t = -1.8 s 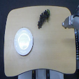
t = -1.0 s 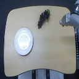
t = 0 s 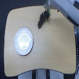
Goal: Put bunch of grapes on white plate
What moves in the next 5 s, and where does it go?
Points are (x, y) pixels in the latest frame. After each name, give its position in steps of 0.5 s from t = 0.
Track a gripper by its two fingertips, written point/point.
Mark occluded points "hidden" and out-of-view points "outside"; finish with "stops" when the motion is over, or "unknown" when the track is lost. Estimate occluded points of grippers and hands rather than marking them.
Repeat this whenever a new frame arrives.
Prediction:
bunch of dark grapes: (44, 18) (44, 18) (44, 18) (44, 18) (44, 18) (43, 17) (43, 16) (43, 16) (44, 16) (44, 16) (43, 15)
robot gripper: (47, 10)/(58, 11) (44, 12)/(55, 13) (41, 13)/(52, 14) (40, 16)/(50, 17) (39, 19)/(49, 20) (39, 18)/(48, 19) (39, 16)/(46, 17) (40, 17)/(45, 18) (41, 17)/(45, 18) (42, 17)/(44, 17) (41, 16)/(43, 16)

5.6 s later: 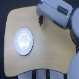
bunch of dark grapes: (42, 14) (39, 20) (32, 33) (27, 38) (25, 39) (24, 38) (24, 38) (25, 39) stops
robot gripper: (40, 15)/(42, 16) (36, 21)/(39, 21) (29, 34)/(32, 35) (24, 39)/(27, 39) (22, 40)/(25, 40) (22, 39)/(24, 39) (21, 39)/(25, 39) (19, 38)/(26, 39) (17, 38)/(27, 39) (13, 32)/(24, 33) (16, 26)/(27, 27)

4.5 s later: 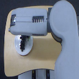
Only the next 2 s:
robot gripper: (13, 32)/(24, 33) (16, 26)/(27, 27) (28, 24)/(40, 25) (41, 22)/(52, 24) (51, 21)/(62, 22)

